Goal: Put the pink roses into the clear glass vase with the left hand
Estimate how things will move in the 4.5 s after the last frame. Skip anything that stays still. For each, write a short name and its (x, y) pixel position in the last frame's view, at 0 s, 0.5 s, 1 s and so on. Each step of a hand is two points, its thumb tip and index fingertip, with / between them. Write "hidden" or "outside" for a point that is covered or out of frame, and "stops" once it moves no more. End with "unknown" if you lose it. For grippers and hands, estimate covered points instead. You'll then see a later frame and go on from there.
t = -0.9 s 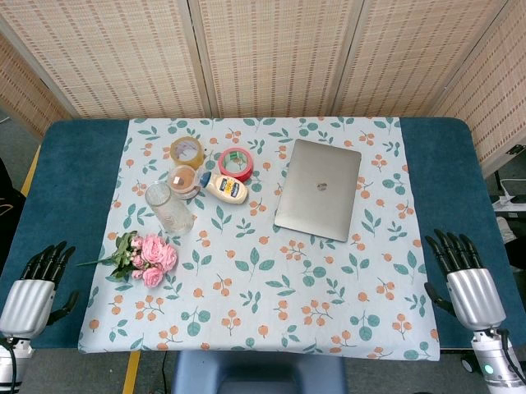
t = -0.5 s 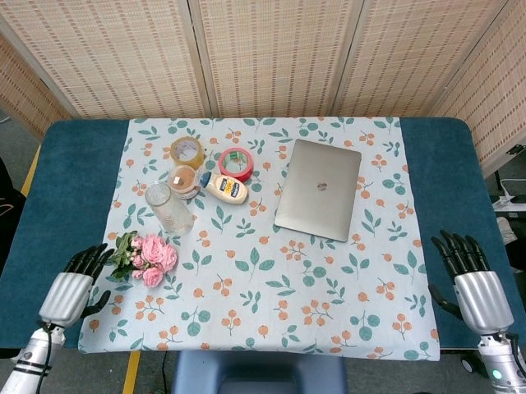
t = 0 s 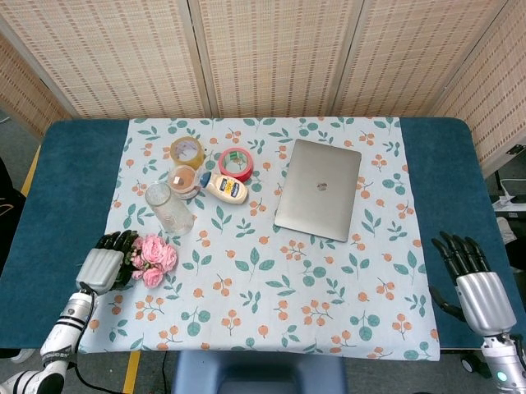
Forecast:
pink rose bouquet: (142, 259) (144, 260) (141, 261) (99, 231) (95, 154) (112, 146) (132, 165) (144, 195) (151, 203) (142, 202)
left robot hand: (128, 279)/(136, 236) (142, 274)/(154, 235) (141, 268)/(144, 245) (109, 253)/(118, 218) (122, 167)/(136, 129) (135, 159)/(147, 123) (148, 177)/(160, 131) (154, 207)/(159, 149) (159, 225)/(164, 167) (139, 236)/(140, 174)
right robot hand: (431, 287)/(433, 240) (431, 288)/(433, 240) (431, 288)/(434, 240) (429, 289)/(428, 240) (430, 286)/(431, 239) (436, 289)/(436, 240) (436, 291)/(436, 241) (435, 293)/(434, 243) (435, 295)/(434, 245) (438, 295)/(438, 245)

